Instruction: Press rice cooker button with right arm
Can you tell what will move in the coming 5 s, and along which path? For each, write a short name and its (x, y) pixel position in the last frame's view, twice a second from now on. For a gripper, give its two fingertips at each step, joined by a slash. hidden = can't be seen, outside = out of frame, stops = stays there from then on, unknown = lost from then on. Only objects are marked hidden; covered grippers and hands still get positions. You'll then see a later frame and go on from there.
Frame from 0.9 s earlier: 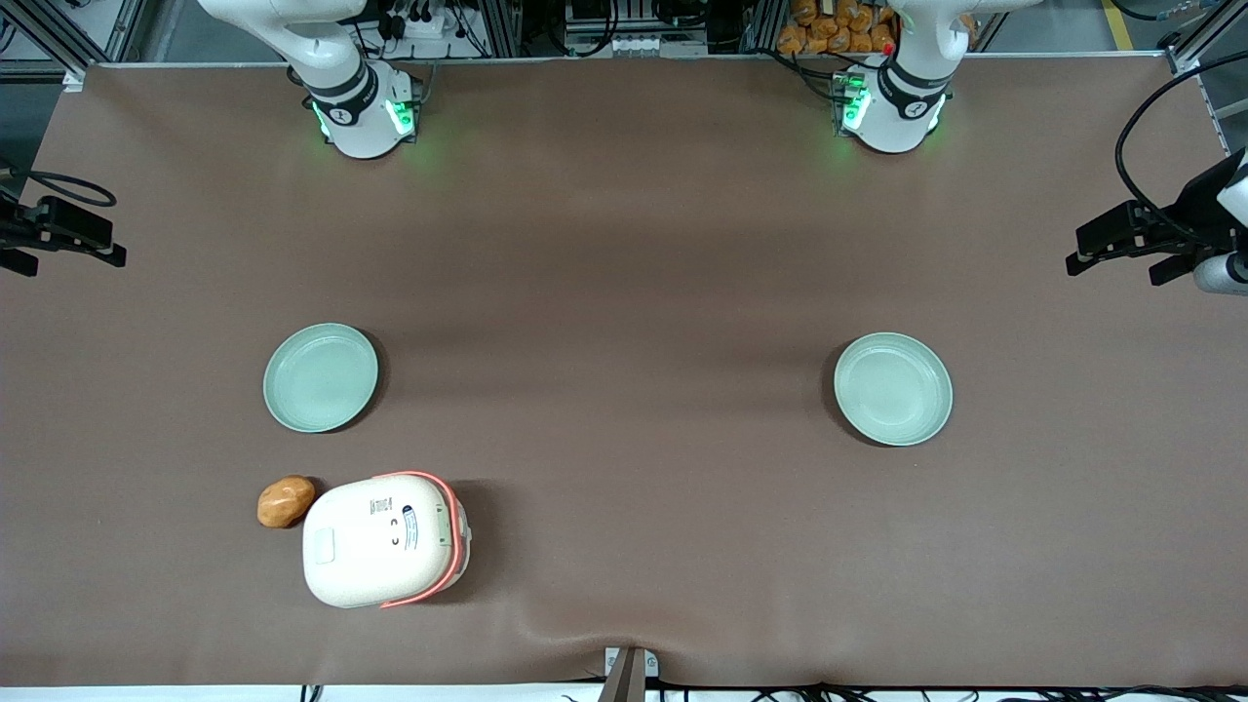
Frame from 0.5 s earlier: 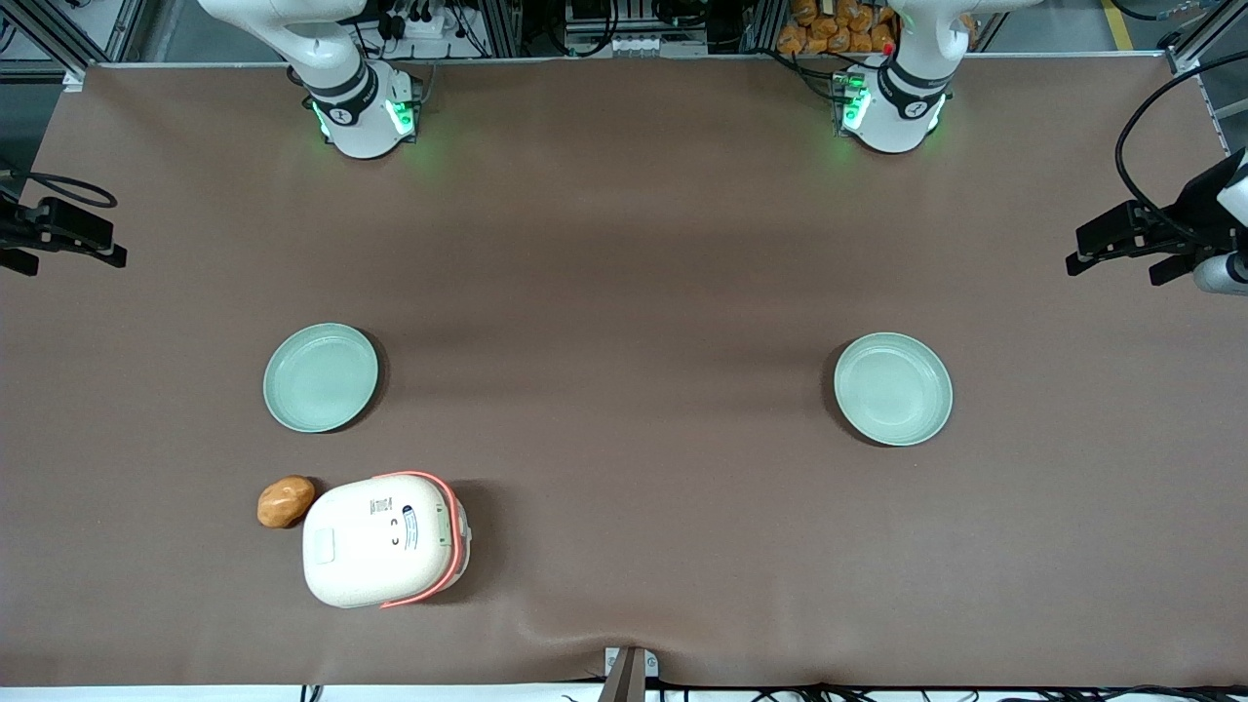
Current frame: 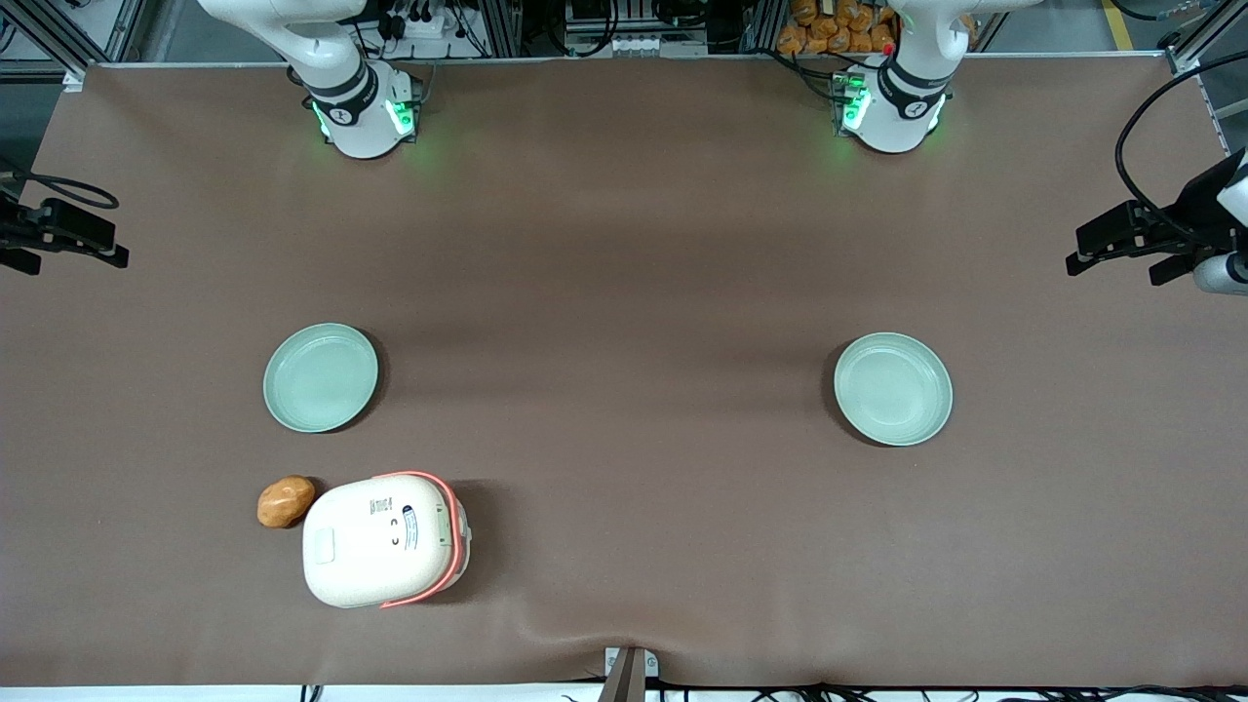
left gripper: (125, 265)/(127, 259) (208, 321)/(210, 315) (262, 452)/(264, 446) (294, 519)/(298, 513) (305, 538)/(309, 532) (312, 548)/(316, 542) stops

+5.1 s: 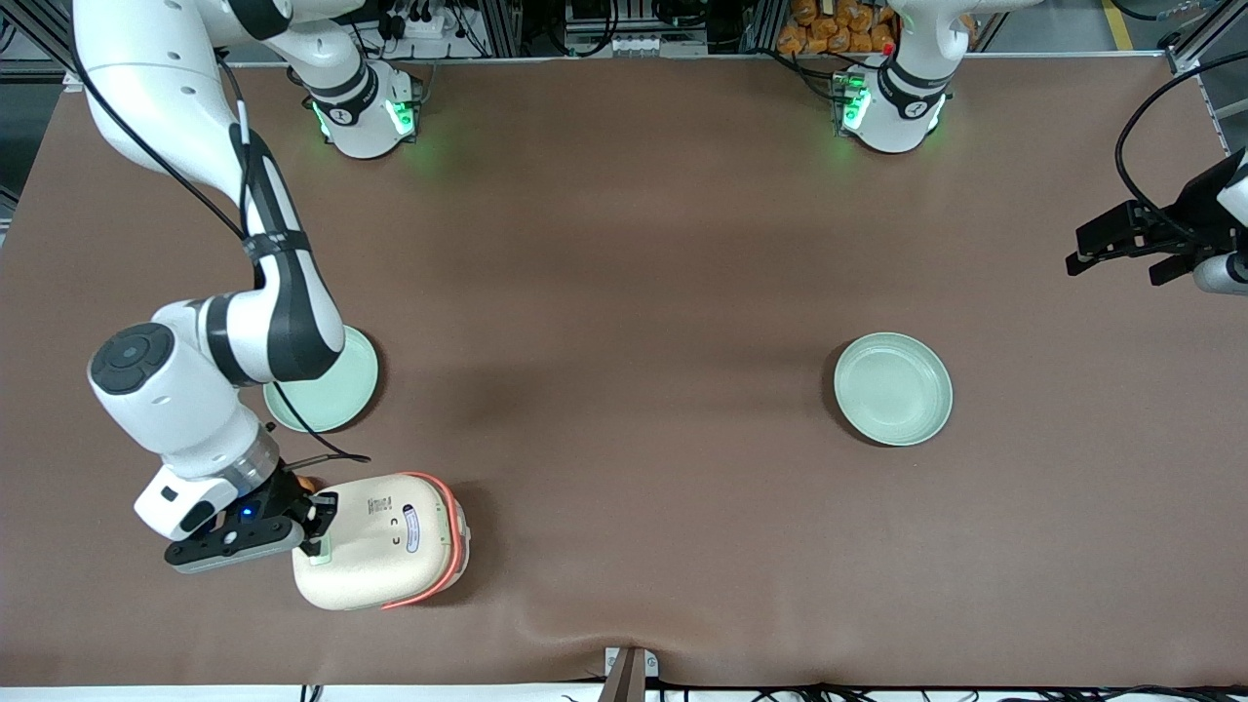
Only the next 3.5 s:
left gripper: (312, 554)/(316, 548) (312, 534)/(316, 529) (312, 515)/(316, 509) (287, 446)/(291, 440) (238, 345)/(240, 340) (172, 254)/(176, 248) (155, 256)/(158, 250) (144, 257)/(146, 252)

